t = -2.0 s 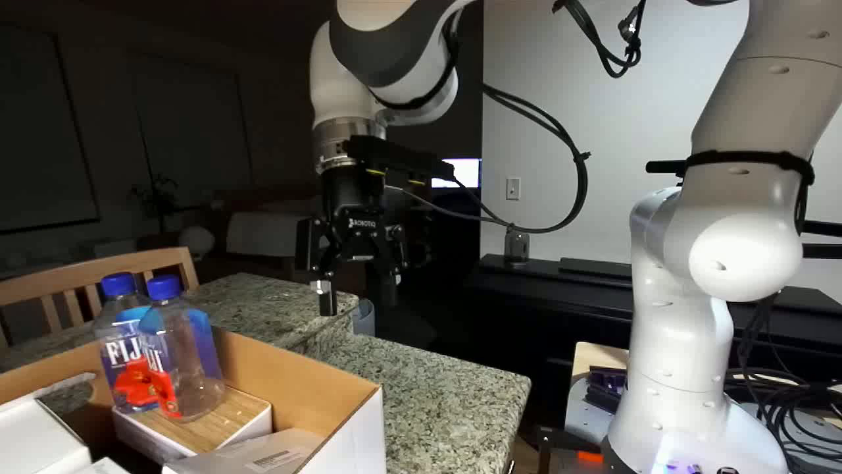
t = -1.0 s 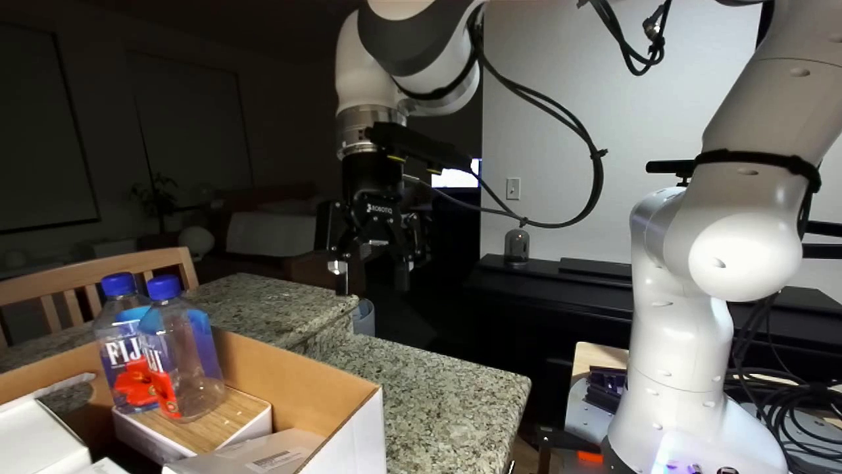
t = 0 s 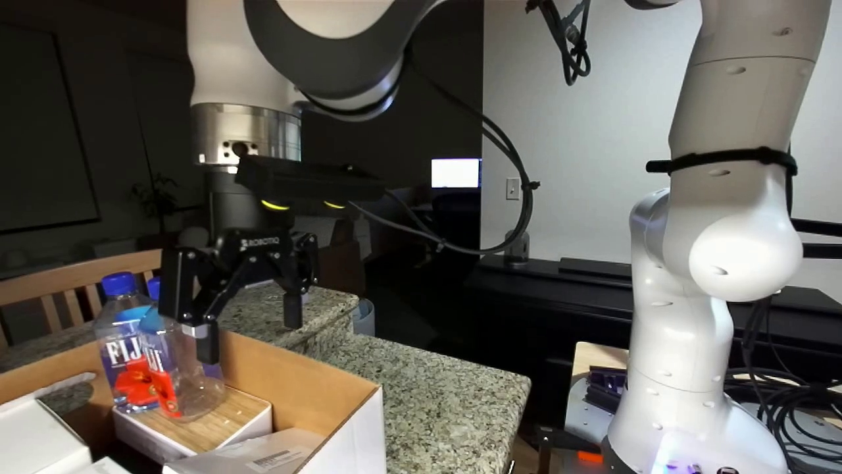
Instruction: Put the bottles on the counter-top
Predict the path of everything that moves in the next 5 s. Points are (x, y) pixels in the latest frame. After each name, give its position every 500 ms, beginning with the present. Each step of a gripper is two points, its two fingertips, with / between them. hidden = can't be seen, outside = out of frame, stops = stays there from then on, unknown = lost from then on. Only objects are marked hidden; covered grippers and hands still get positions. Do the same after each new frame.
clear Fiji water bottle with blue cap: (179, 352) (179, 352) (179, 352) (170, 355) (163, 359) (162, 359) (166, 357) (180, 348) (212, 320) (244, 291) (278, 283)
black Robotiq gripper: (208, 362)/(292, 327) (179, 310)/(265, 284) (117, 292)/(210, 273) (124, 313)/(183, 295) (128, 318)/(178, 300) (119, 315)/(185, 293) (127, 317)/(184, 296) (142, 306)/(180, 292) (181, 276)/(215, 266) (219, 246)/(249, 240) (260, 240)/(286, 237)

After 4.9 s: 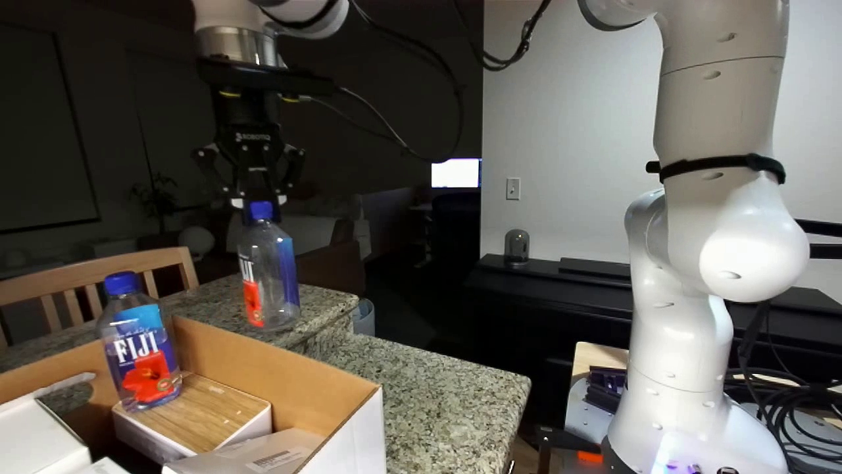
clear Fiji water bottle with blue cap: (267, 270) (309, 319) (360, 350) (354, 356) (342, 363) (339, 364) (326, 374) stops
black Robotiq gripper: (247, 224)/(275, 221) (294, 284)/(317, 280) (346, 321)/(367, 316) (345, 327)/(368, 326) (335, 334)/(359, 336) (329, 335)/(363, 340) (330, 338)/(363, 341) (319, 331)/(362, 336) (277, 283)/(340, 284) (192, 229)/(280, 222) (68, 267)/(172, 252)

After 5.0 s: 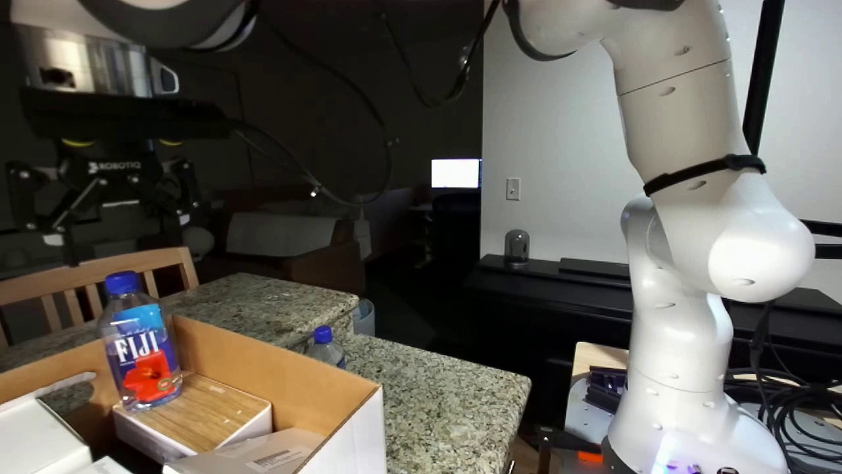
clear Fiji water bottle with blue cap: (137, 345) (137, 345) (131, 346) (130, 346) (130, 346) (129, 336) (126, 315) (124, 293) (168, 275) (252, 260) (337, 244)
black Robotiq gripper: (68, 267)/(172, 252) (48, 304)/(158, 279) (61, 310)/(139, 291) (75, 305)/(136, 290) (73, 307)/(145, 288) (72, 297)/(148, 278) (78, 271)/(141, 257) (85, 244)/(134, 236) (137, 227)/(176, 222) (229, 218)/(261, 215) (321, 209)/(346, 207)

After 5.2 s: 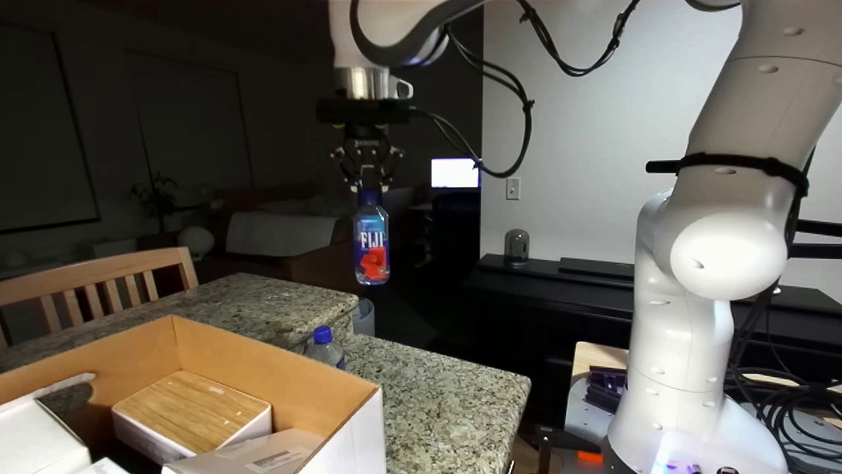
clear Fiji water bottle with blue cap: (371, 238) (393, 276) (389, 285) (383, 318) (377, 333) (370, 342) stops
black Robotiq gripper: (358, 205)/(380, 204) (381, 243)/(402, 242) (377, 251)/(399, 249) (367, 284)/(389, 281) (362, 301)/(382, 299) (356, 310)/(374, 308) (337, 294)/(375, 288) (348, 257)/(391, 250) (390, 241)/(437, 226) (401, 243)/(448, 227) (388, 251)/(433, 240)

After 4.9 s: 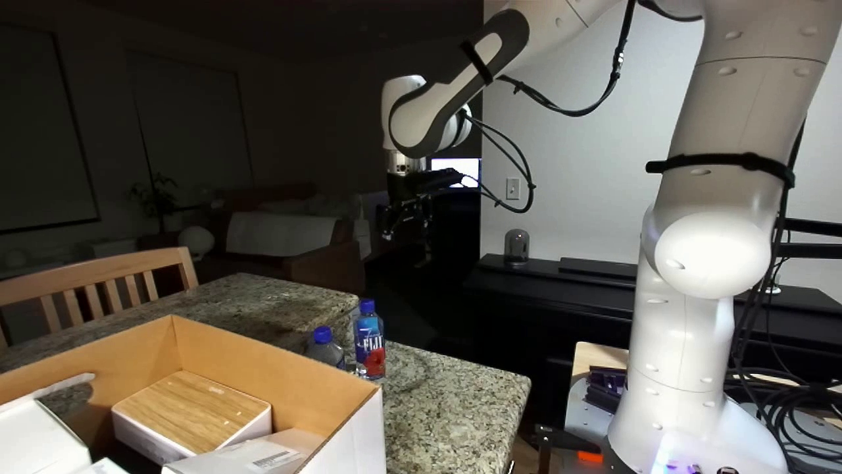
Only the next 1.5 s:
black Robotiq gripper: (391, 252)/(437, 240) (374, 250)/(411, 242) (382, 241)/(404, 234) (375, 239)/(397, 231)

